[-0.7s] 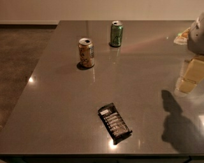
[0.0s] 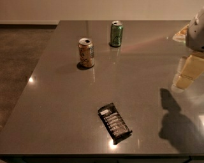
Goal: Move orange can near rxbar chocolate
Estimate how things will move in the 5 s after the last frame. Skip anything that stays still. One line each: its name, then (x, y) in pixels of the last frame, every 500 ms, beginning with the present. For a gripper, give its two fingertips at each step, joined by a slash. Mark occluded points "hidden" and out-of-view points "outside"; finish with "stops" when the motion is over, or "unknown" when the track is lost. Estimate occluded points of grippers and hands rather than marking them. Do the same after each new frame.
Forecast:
orange soda can: (86, 53) (86, 53) (86, 53) (86, 53) (86, 53) (86, 53) (86, 53) (86, 53) (87, 53) (89, 52) (98, 50)
robot gripper: (176, 91)/(173, 39) (157, 76)/(161, 28) (135, 64)/(146, 20) (116, 58)/(129, 21) (102, 57)/(115, 23) (89, 58)/(102, 25) (78, 59)/(93, 28) (78, 59)/(92, 31) (80, 56)/(90, 37) (84, 53)/(91, 41) (93, 51)/(99, 38)

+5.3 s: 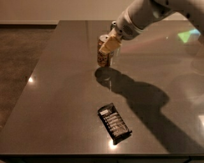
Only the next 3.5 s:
orange soda can: (105, 51) (115, 57) (123, 63) (126, 71) (130, 79) (131, 85) (130, 88) (129, 91)
robot gripper: (101, 52)/(107, 39) (111, 59)/(117, 44) (120, 67)/(126, 49) (125, 75)/(128, 56) (129, 84)/(130, 63) (132, 92)/(131, 67) (134, 100)/(129, 65) (136, 108)/(127, 63)

